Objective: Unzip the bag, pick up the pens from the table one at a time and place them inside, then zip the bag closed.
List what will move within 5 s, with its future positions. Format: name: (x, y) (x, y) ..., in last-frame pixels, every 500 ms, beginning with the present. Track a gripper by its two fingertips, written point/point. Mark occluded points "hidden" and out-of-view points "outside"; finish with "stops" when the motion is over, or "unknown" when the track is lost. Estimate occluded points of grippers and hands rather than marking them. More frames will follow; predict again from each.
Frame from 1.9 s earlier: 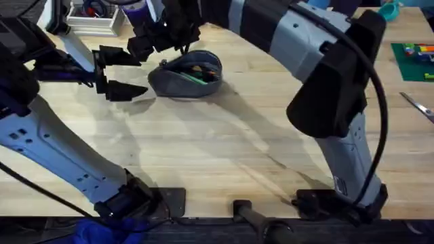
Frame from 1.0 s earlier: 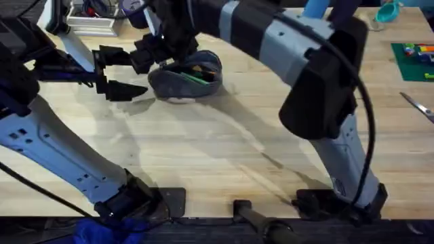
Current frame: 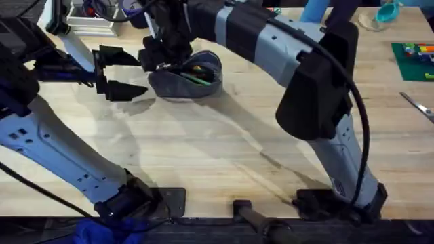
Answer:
robot's left gripper: (141, 64)/(146, 85) (141, 64)/(146, 85) (141, 64)/(146, 85) (142, 63)/(147, 83) (158, 62)/(161, 84) (159, 65)/(161, 80) (160, 72)/(160, 72) stops
robot's right gripper: (156, 67)/(170, 62) (162, 64)/(163, 64) (162, 64)/(162, 64) (162, 64)/(162, 64) (162, 64)/(162, 64) (162, 64)/(162, 64) (162, 64)/(162, 64) (163, 62)/(163, 62) (168, 61)/(168, 61) (173, 58)/(173, 58) (178, 56)/(178, 56)

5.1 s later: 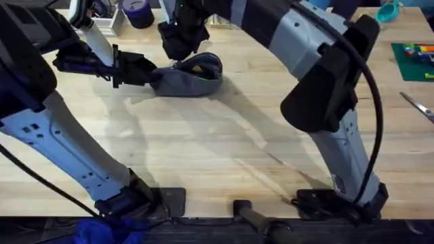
robot's right gripper: (180, 55)/(180, 55) (184, 55)/(184, 55) (193, 56)/(193, 56) (201, 58)/(201, 58) (208, 58)/(208, 58) (232, 49)/(232, 49) (239, 48)/(239, 48) (243, 55)/(243, 55) (234, 58)/(255, 50) (234, 48)/(263, 37) (250, 39)/(283, 29)

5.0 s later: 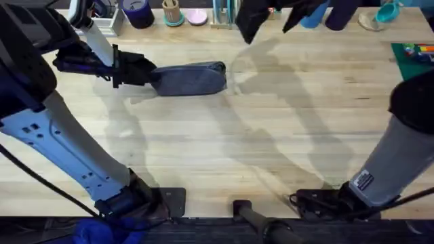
robot's right gripper: (250, 39)/(283, 29) (259, 51)/(292, 42) (248, 61)/(275, 61) (236, 51)/(255, 62) (220, 56)/(236, 71) (211, 62)/(227, 77) (206, 56)/(221, 70) (200, 51)/(216, 67) (199, 47)/(215, 64) (198, 34)/(213, 53) (187, 44)/(203, 61)

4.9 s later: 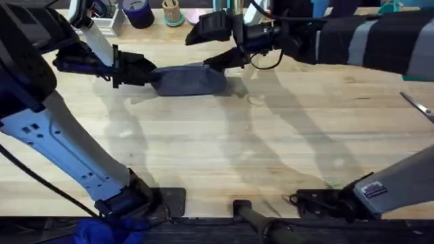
robot's right gripper: (189, 41)/(205, 59) (176, 48)/(194, 63) (179, 62)/(202, 71) (184, 49)/(213, 55) (204, 49)/(237, 52) (215, 50)/(250, 49) (207, 47)/(245, 43) (190, 51)/(229, 45) (186, 47)/(227, 45) (184, 57)/(223, 56) (186, 65)/(223, 65)

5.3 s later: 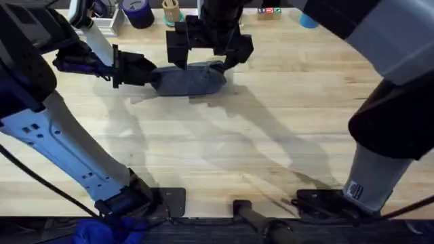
robot's right gripper: (187, 65)/(224, 66) (186, 69)/(220, 70) (188, 71)/(221, 72) (189, 70)/(220, 71) (190, 74)/(219, 75) (195, 76)/(217, 77) (206, 77)/(209, 77) (207, 78)/(207, 78) (211, 73)/(211, 73) (222, 70)/(222, 70) (225, 72)/(225, 72)

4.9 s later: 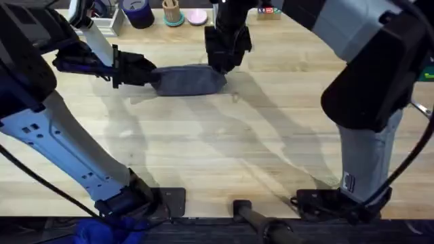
robot's left gripper: (160, 72)/(160, 72) (160, 72)/(160, 72) (160, 72)/(160, 72) (160, 72)/(160, 72) (161, 72)/(161, 72) (161, 72)/(161, 72) (161, 72)/(161, 72) (159, 62)/(162, 84) (159, 63)/(161, 83) (151, 54)/(153, 71) (139, 46)/(145, 64)
robot's right gripper: (224, 70)/(224, 70) (229, 73)/(229, 73) (233, 72)/(233, 72) (236, 77)/(236, 77) (244, 81)/(244, 81) (259, 81)/(260, 81) (249, 70)/(273, 70) (249, 56)/(282, 58) (254, 40)/(290, 44) stops

